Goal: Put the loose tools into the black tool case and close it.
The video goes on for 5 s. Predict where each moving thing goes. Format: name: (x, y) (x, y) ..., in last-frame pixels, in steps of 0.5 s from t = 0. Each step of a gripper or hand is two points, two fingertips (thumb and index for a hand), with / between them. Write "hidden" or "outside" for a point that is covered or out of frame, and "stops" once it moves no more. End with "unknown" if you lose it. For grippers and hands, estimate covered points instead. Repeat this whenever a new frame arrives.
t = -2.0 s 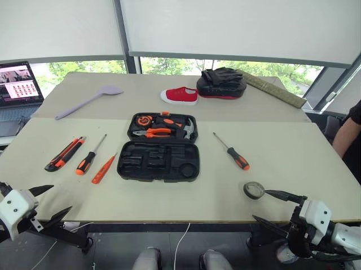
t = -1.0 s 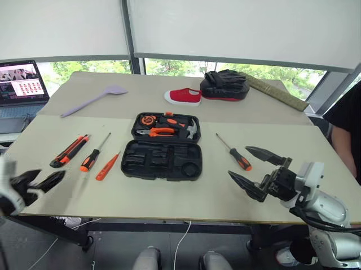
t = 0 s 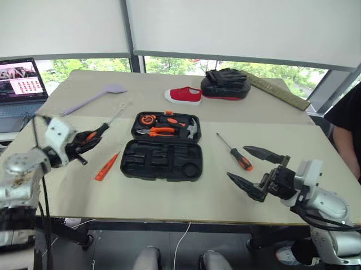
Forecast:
black and orange flathead screwdriver: (103, 127) (162, 148) (159, 146) (163, 146) (163, 145) (163, 145) (161, 144) (151, 141) (151, 146) stops
left gripper: (95, 131)/(102, 138) (153, 146)/(155, 151) (151, 144)/(152, 149) (152, 138)/(154, 141) (156, 142)/(157, 146) (155, 141)/(154, 149) (153, 140)/(153, 149) (150, 136)/(152, 142) (149, 144)/(150, 148) (150, 142)/(151, 146) (150, 138)/(151, 142)
right gripper: (243, 147)/(227, 173) (248, 147)/(233, 171) (252, 150)/(235, 173) (249, 151)/(233, 174) (249, 153)/(232, 175) (249, 154)/(231, 176) (248, 157)/(231, 179) (249, 157)/(231, 178) (247, 157)/(229, 179) (246, 160)/(229, 181) (252, 164)/(233, 184)

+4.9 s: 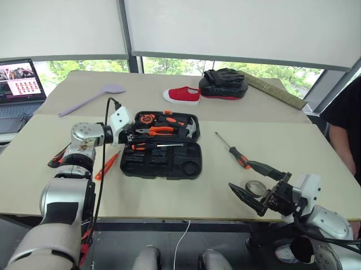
black and orange flathead screwdriver: (151, 147) (152, 147) (153, 148) (151, 147) (150, 148) (142, 149) (147, 148) (145, 148) (143, 148) (140, 150) (140, 150)
black and orange Phillips screwdriver: (237, 154) (237, 154) (237, 155) (234, 153) (233, 150) (215, 130) (166, 153) (165, 150) (166, 153) stops
orange voltage tester pen: (107, 167) (107, 168) (108, 168) (107, 168) (105, 168) (98, 170) (100, 170) (99, 171) (97, 171) (94, 173) (94, 173)
orange and black utility knife: (68, 151) (69, 152) (70, 152) (68, 153) (65, 154) (55, 159) (61, 155) (59, 156) (57, 157) (53, 159) (53, 159)
roll of black tape: (256, 189) (256, 189) (256, 189) (253, 187) (254, 188) (246, 183) (250, 187) (249, 186) (248, 186) hidden (245, 186)
black tool case: (162, 147) (162, 147) (163, 147) (161, 147) (160, 147) (152, 148) (156, 147) (155, 147) (153, 148) (150, 148) (150, 148)
left gripper: (152, 136)/(153, 138) (140, 145)/(144, 156) (128, 154)/(134, 173) (124, 164)/(129, 189) (132, 161)/(137, 185) (125, 154)/(129, 177) (112, 155)/(126, 174) (109, 158)/(125, 177) (109, 157)/(125, 176) (112, 156)/(127, 174) (65, 168)/(86, 182)
right gripper: (246, 161)/(228, 183) (274, 175)/(254, 191) (303, 189)/(279, 199) (293, 175)/(272, 184) (241, 149)/(227, 158) (222, 130)/(217, 140) (171, 150)/(169, 156) (169, 147)/(168, 154) (168, 135)/(167, 143) (157, 153)/(157, 156) (166, 133)/(164, 142)
person's hand: outside outside outside (330, 237)/(340, 243) outside outside (332, 226)/(342, 235) (331, 224)/(341, 234) (334, 223)/(342, 231) (322, 228)/(331, 232) (322, 227)/(332, 233)

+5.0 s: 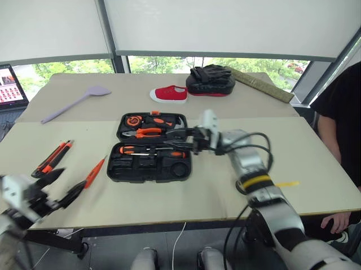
black and orange Phillips screwdriver: (163, 154) (163, 154) (164, 154) (166, 154) (168, 154) (166, 154) (165, 154) (167, 154) (168, 154) stops
orange voltage tester pen: (94, 173) (95, 172) (96, 173) (114, 162) (132, 151) (142, 157) (136, 157) (136, 157) (138, 158) (140, 161) (142, 164)
orange and black utility knife: (53, 159) (55, 158) (55, 158) (58, 156) stops
black tool case: (150, 148) (151, 148) (152, 149) (154, 148) (156, 148) (154, 148) (153, 148) (155, 148) (156, 149) stops
left gripper: (65, 168)/(86, 182) (6, 210)/(35, 210) (73, 170)/(95, 174) (99, 161)/(110, 165) (124, 151)/(125, 157) (134, 154)/(135, 161) (129, 154)/(130, 161) (129, 154)/(130, 161) (132, 154)/(133, 160) (137, 154)/(138, 159) (142, 154)/(143, 157)
right gripper: (166, 133)/(164, 142) (208, 167)/(204, 196) (204, 145)/(197, 174) (212, 143)/(204, 172) (220, 141)/(212, 169) (227, 145)/(217, 172) (228, 147)/(219, 174) (227, 148)/(218, 175) (224, 151)/(215, 178) (223, 154)/(215, 181) (222, 158)/(214, 183)
person's hand: (322, 227)/(332, 233) (347, 217)/(355, 218) outside outside outside outside (337, 169)/(346, 175) outside outside outside outside

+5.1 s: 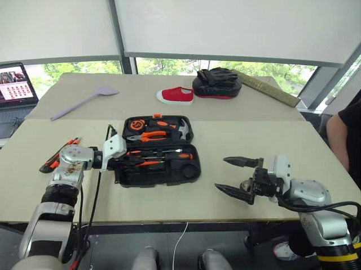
orange and black utility knife: (60, 155) (61, 155) (59, 156) (60, 156) (62, 155) (65, 153) (55, 158) (56, 160) (129, 167) (149, 176) (148, 177)
left gripper: (143, 160)/(144, 163) (143, 163)/(143, 165) (139, 159)/(139, 161) (142, 162)/(142, 165) (100, 166)/(109, 167) (31, 171)/(55, 171) (45, 156)/(59, 155) (56, 158)/(67, 160) (125, 160)/(127, 175) (142, 173)/(144, 184) (146, 162)/(148, 170)
right gripper: (223, 159)/(214, 184) (222, 159)/(214, 183) (222, 159)/(213, 183) (222, 157)/(213, 180) (222, 155)/(211, 180) (222, 154)/(211, 182) (221, 150)/(210, 178) (231, 152)/(218, 179) (239, 159)/(231, 188) stops
person's hand: outside outside outside outside (345, 175)/(354, 183) (344, 177)/(355, 187) (345, 178)/(356, 186) (338, 172)/(345, 179) (346, 179)/(355, 188) stops

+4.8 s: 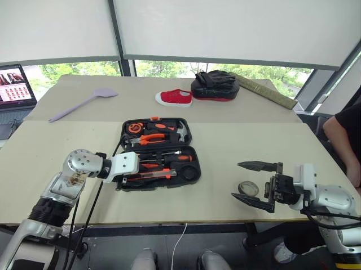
roll of black tape: (248, 189) (247, 189) (248, 190) (249, 190) (249, 190) (250, 191) (249, 190) (249, 190) (252, 193) (209, 177) (191, 172)
left gripper: (142, 173)/(144, 184) (151, 144)/(153, 148) (151, 173)/(152, 175) (152, 175)/(152, 177) (152, 176)/(153, 179) (159, 167)/(162, 174) (144, 172)/(149, 192) (138, 178)/(143, 208) (135, 178)/(140, 209) (133, 174)/(139, 203) (128, 170)/(134, 193)
right gripper: (237, 164)/(231, 193) (236, 156)/(230, 184) (230, 160)/(223, 187) (231, 160)/(223, 185) (232, 161)/(224, 186) (249, 162)/(238, 187) (283, 183)/(270, 206) (265, 185)/(255, 209) (247, 194)/(243, 202) (206, 177)/(201, 185) (186, 169)/(182, 176)
person's hand: (349, 180)/(356, 187) (345, 177)/(353, 184) (350, 180)/(357, 187) (350, 179)/(358, 187) (350, 179)/(358, 186) (350, 177)/(358, 184) (347, 173)/(355, 180) (346, 174)/(355, 182) (350, 176)/(358, 184) (351, 180)/(358, 188) (351, 183)/(359, 190)

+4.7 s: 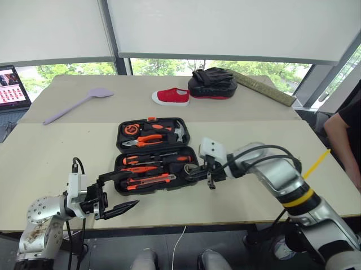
black and orange flathead screwdriver: (143, 159) (142, 159) (142, 159) (142, 158) (141, 158) (139, 160) (140, 160) (154, 171) (161, 178) stops
black and orange Phillips screwdriver: (168, 160) (167, 160) (166, 160) (166, 160) (165, 160) (164, 160) (165, 160) (179, 175) (187, 184) stops
orange voltage tester pen: (140, 170) (139, 170) (138, 170) (138, 169) (137, 170) (135, 171) (136, 171) (149, 184) (156, 192) stops
orange and black utility knife: (148, 182) (147, 182) (146, 182) (146, 181) (145, 181) (143, 182) (145, 183) (157, 198) (164, 208) stops
roll of black tape: (192, 171) (190, 172) (188, 173) (188, 174) (186, 173) (184, 173) (186, 174) (201, 193) (210, 204) stops
black tool case: (156, 156) (155, 156) (154, 156) (154, 156) (153, 156) (151, 157) (153, 157) (167, 170) (174, 178) stops
left gripper: (133, 173)/(139, 201) (126, 168)/(130, 187) (119, 164)/(122, 173) (115, 162)/(116, 164) (103, 155)/(104, 158) (99, 154)/(100, 156) (117, 156)/(118, 158) (131, 165)/(131, 168) (125, 167)/(130, 174) (133, 158)/(133, 161) (142, 156)/(142, 159)
right gripper: (189, 170)/(185, 178) (184, 169)/(181, 174) (178, 167)/(177, 171) (174, 169)/(174, 171) (187, 152)/(186, 154) (194, 144)/(193, 146) (186, 147)/(185, 149) (199, 159)/(199, 162) (218, 169)/(216, 174) (210, 153)/(210, 156) (203, 155)/(203, 157)

